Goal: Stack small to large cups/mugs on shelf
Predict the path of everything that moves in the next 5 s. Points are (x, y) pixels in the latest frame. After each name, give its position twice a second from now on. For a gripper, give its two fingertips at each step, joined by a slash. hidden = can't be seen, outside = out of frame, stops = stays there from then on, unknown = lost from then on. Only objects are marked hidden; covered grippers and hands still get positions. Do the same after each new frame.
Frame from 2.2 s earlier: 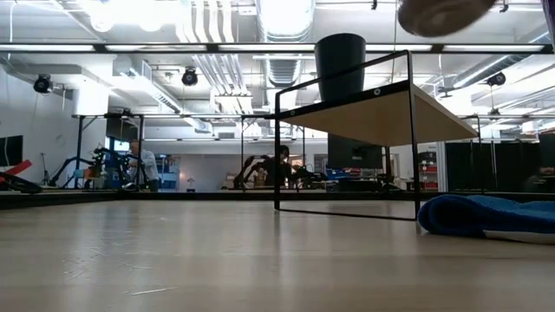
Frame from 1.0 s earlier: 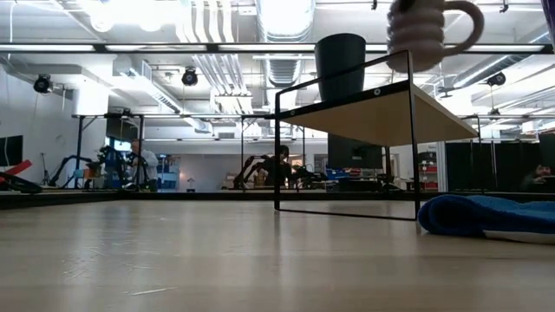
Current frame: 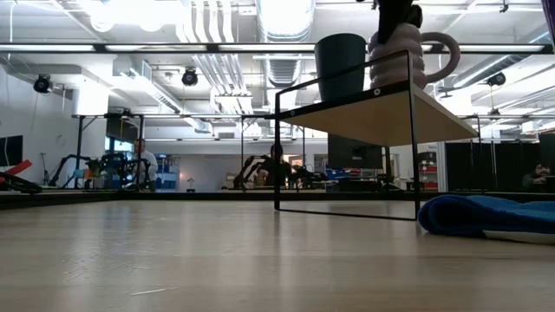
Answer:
pink ribbed mug: (401, 60) (391, 65) (393, 71) (395, 77) stops
robot's right gripper: (382, 44)/(382, 46) (369, 47)/(370, 48) (368, 57)/(369, 58) (370, 64)/(371, 65) (368, 62)/(370, 66) (369, 62)/(372, 67) (373, 54)/(375, 59) outside/(386, 3) outside outside outside

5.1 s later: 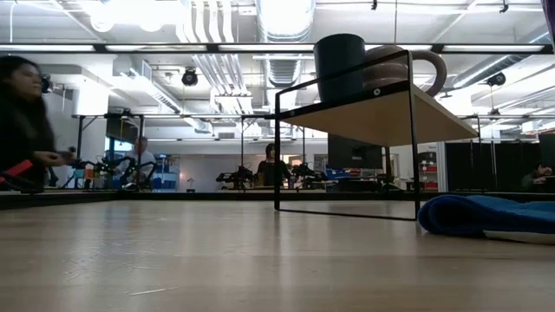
purple translucent cup: (552, 21) (551, 24) (547, 42) (548, 40) (552, 19) hidden (531, 61) (524, 39) hidden hidden hidden

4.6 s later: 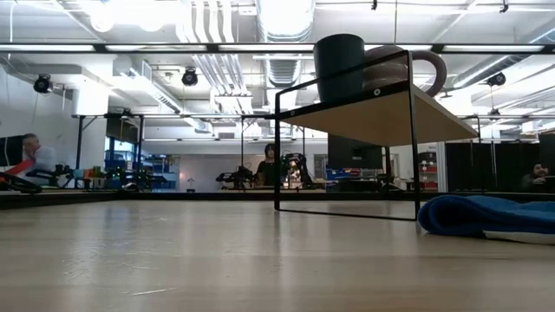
purple translucent cup: hidden hidden (392, 3) (401, 10) (405, 28) (417, 42) (429, 49) (437, 58) (437, 61) (434, 65) (419, 56)
robot's left gripper: outside outside outside outside outside outside outside outside outside outside (353, 46)/(356, 37)
robot's right gripper: outside outside outside outside (427, 10)/(427, 10) (430, 24)/(430, 24) (447, 24)/(447, 24) (455, 37)/(455, 37) (454, 37)/(454, 37) (450, 42)/(450, 42) (436, 31)/(436, 31)

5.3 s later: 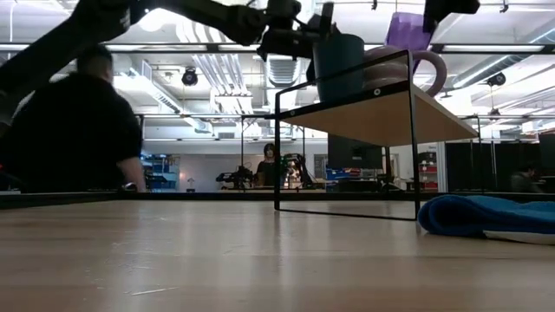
purple translucent cup: (407, 51) (402, 58) (403, 55) (404, 55) (406, 59) (408, 61) (410, 62) (411, 66) (411, 70) stops
robot's left gripper: (357, 53)/(359, 45) (362, 75)/(365, 67) (365, 74)/(367, 66) (374, 86)/(377, 78) (377, 83)/(380, 75) (379, 84)/(381, 75) (383, 86)/(386, 78) (382, 100)/(385, 92) (381, 99)/(384, 90) (374, 102)/(378, 94) (368, 101)/(371, 94)
robot's right gripper: (424, 30)/(424, 30) (419, 38)/(419, 38) (421, 32)/(421, 32) (422, 32)/(422, 32) (422, 36)/(422, 36) (422, 39)/(422, 39) (423, 42)/(423, 42) (424, 48)/(424, 48) (420, 56)/(420, 56) (420, 56)/(421, 56) (417, 49)/(421, 51)

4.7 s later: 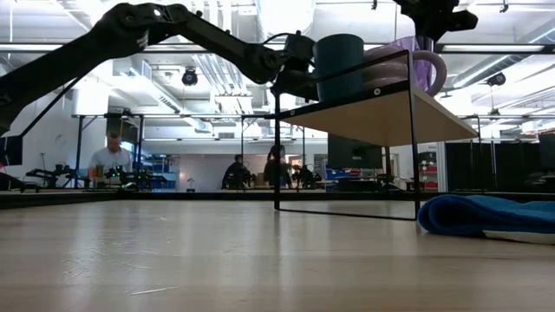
robot's left gripper: (372, 101)/(375, 93) (361, 92)/(364, 85) outside outside outside outside outside (188, 16)/(188, 16) (149, 43)/(149, 43) (141, 61)/(141, 61) (141, 65)/(141, 65)
robot's right gripper: (418, 53)/(421, 54) (417, 35)/(420, 37) outside outside outside (429, 10)/(429, 10) (435, 32)/(435, 32) (428, 55)/(428, 55) (428, 64)/(428, 64) (429, 67)/(429, 67) (429, 69)/(429, 69)

